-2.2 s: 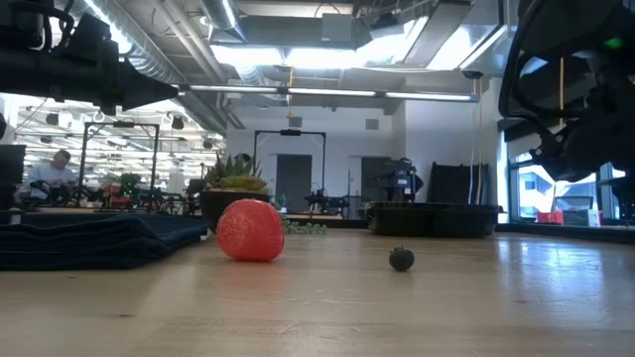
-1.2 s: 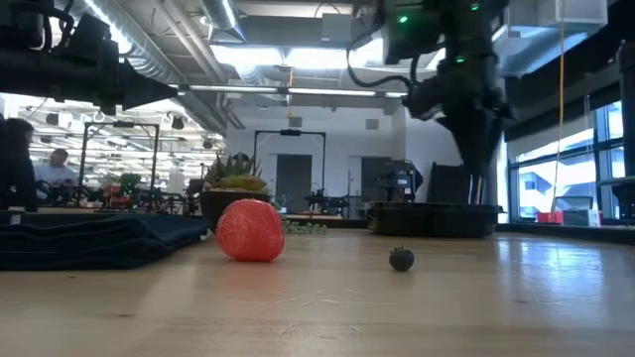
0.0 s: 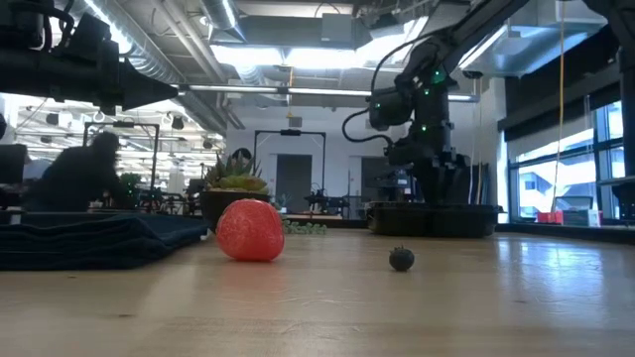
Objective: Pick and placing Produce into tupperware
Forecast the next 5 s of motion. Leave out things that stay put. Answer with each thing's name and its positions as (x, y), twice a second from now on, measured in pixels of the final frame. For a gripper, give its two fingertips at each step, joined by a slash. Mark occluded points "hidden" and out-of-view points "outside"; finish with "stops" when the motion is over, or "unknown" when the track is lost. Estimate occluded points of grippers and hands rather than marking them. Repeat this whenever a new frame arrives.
robot's right gripper: (432, 209)/(439, 208) (428, 210)/(444, 209) (425, 148)/(443, 153) (502, 110)/(517, 116) (621, 171)/(624, 171) outside outside outside outside outside (626, 246)/(624, 249)

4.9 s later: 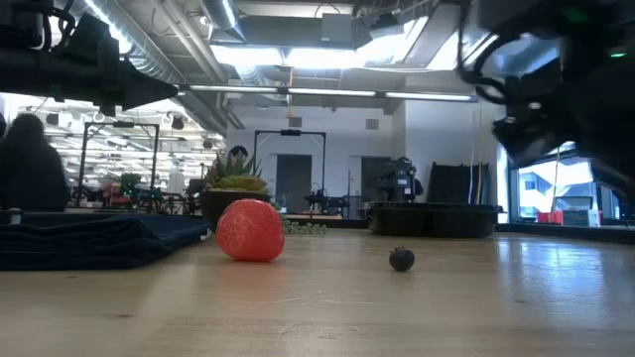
robot's right gripper: outside (462, 204)/(468, 209) (406, 168)/(412, 171) (421, 198)/(428, 199) (413, 195)/(424, 198) (392, 142)/(404, 153) (417, 74)/(414, 98) (501, 70)/(482, 98) outside/(593, 182) outside/(609, 272) outside/(615, 289)

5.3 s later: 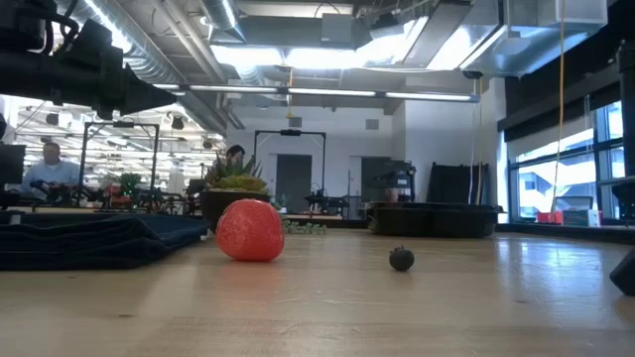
robot's right gripper: outside/(621, 296) outside (522, 179)/(520, 181) (443, 108)/(447, 111) (437, 158)/(442, 159) (428, 210)/(433, 209) (429, 215)/(436, 214) (426, 216)/(440, 213) (410, 180)/(434, 180) (399, 67)/(415, 88) outside/(373, 37)

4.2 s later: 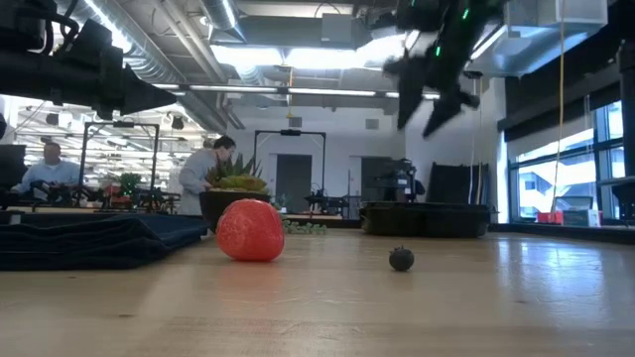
small dark blueberry: (401, 259) (401, 259) (401, 259) (401, 259) (401, 259) hidden hidden (396, 260) (395, 212) hidden hidden
robot's right gripper: (400, 134)/(424, 141) (391, 17)/(399, 52) (361, 31)/(363, 64) (385, 178)/(387, 178) (396, 270)/(399, 244) (401, 282)/(402, 263) (401, 281)/(402, 269) (399, 274)/(400, 270) (388, 233)/(390, 230) (414, 141)/(418, 142) (431, 162)/(436, 162)

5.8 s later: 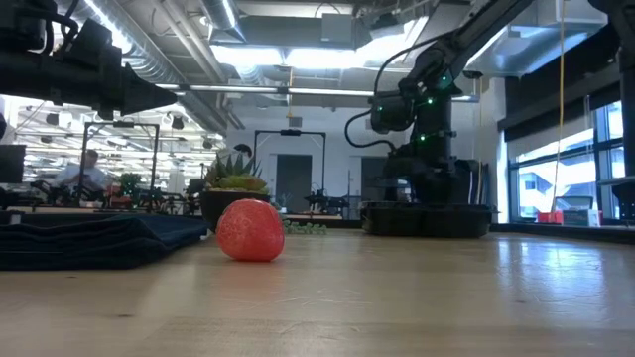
robot's left gripper: (172, 99)/(174, 97) (172, 96)/(174, 93) (165, 31)/(157, 23) (176, 22)/(150, 5) outside (228, 18)/outside (242, 63)/(225, 47) (249, 98)/(225, 86) (298, 103)/(280, 88) (297, 105)/(278, 87) (300, 113)/(289, 95)
robot's right gripper: (428, 216)/(438, 214) (415, 186)/(439, 186) (416, 117)/(437, 128) (443, 122)/(464, 124) (464, 114)/(486, 106) (450, 94)/(463, 93) (470, 67)/(456, 88) (479, 79)/(463, 99) (480, 81)/(463, 100) (481, 90)/(464, 108) (481, 92)/(464, 109)

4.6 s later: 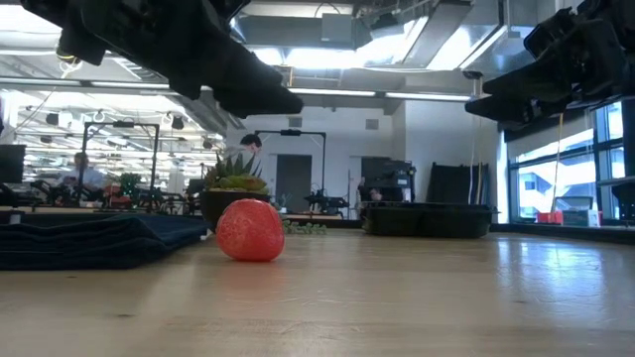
red round fruit: (250, 230) (250, 230) (250, 230) (250, 230) (250, 230) (250, 230) (250, 230) (250, 230) (250, 230) (254, 228) (268, 209)
robot's left gripper: (297, 108)/(276, 89) (301, 111)/(288, 97) (298, 115)/(286, 93) (290, 103)/(261, 80) (287, 104)/(261, 76) (283, 180)/(252, 171) (281, 220)/(251, 223) (277, 226)/(251, 231) (279, 243)/(257, 251) (282, 240)/(267, 245) (287, 234)/(276, 237)
robot's right gripper: (481, 90)/(464, 108) (481, 92)/(464, 109) (483, 100)/(466, 116) stops

